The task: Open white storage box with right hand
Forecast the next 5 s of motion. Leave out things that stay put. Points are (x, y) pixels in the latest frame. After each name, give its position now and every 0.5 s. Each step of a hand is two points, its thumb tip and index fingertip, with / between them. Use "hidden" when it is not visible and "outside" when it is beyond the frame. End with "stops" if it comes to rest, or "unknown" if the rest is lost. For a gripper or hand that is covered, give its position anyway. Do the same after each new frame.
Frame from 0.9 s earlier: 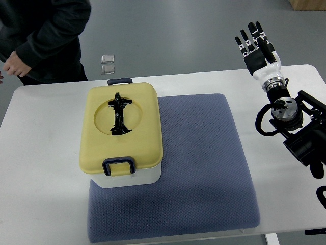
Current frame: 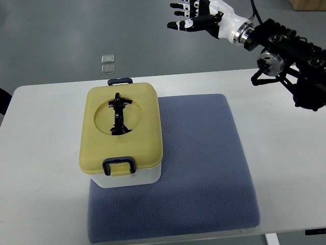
yellow lid with black handle: (121, 127) (121, 127) (121, 127) (121, 127) (121, 126) (120, 124) (125, 114) (158, 85) (206, 95) (216, 121) (208, 146)
white and black robot hand: (168, 25)/(171, 5) (160, 69)/(135, 46) (149, 101)/(107, 74) (133, 110)/(92, 80) (123, 110)/(87, 84) (120, 104)/(92, 91) (124, 92)/(102, 89) (165, 64)/(143, 59) (218, 73)/(198, 68) (227, 104)/(210, 99) (213, 129)/(184, 102)

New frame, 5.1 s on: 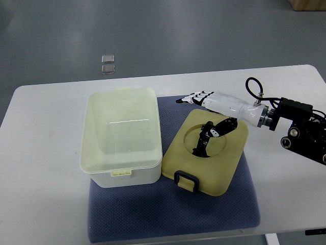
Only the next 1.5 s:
yellow lid with black handle: (205, 151) (210, 150) (226, 148) (219, 152)
white and black robot hand: (209, 133)/(177, 102) (222, 135)/(189, 103) (232, 132)/(199, 100) (230, 132)/(196, 102)

